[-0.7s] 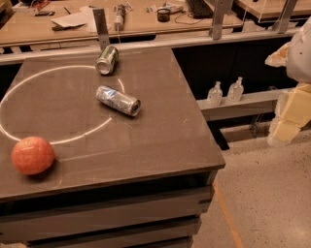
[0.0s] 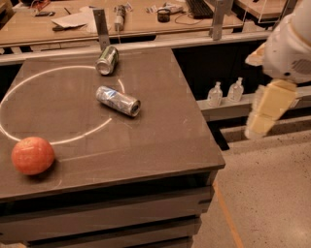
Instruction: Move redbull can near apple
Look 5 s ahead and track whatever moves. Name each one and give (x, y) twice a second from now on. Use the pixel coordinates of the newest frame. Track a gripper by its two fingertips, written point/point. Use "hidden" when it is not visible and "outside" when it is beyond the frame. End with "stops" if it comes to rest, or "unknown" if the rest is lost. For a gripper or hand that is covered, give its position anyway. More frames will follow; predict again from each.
silver and blue Red Bull can: (118, 101) (118, 101) (118, 101) (118, 101) (118, 101) (117, 101) (115, 103) (119, 96) (111, 101) (100, 114) (92, 131)
robot gripper: (252, 136)/(247, 61) (214, 130)/(214, 63) (176, 124)/(182, 65) (143, 120)/(152, 69) (127, 120)/(137, 73) (125, 116)/(131, 89) (124, 115)/(128, 98) (130, 109)/(135, 92) (126, 114)/(130, 96) (116, 126)/(119, 108) (108, 142)/(110, 124)

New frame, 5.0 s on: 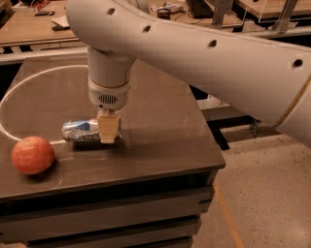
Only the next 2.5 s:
robot gripper: (108, 142)/(110, 124) (104, 149)/(108, 111) (101, 155)/(106, 99) (114, 147)/(121, 86) (143, 135)/(150, 75) (164, 127)/(171, 69)

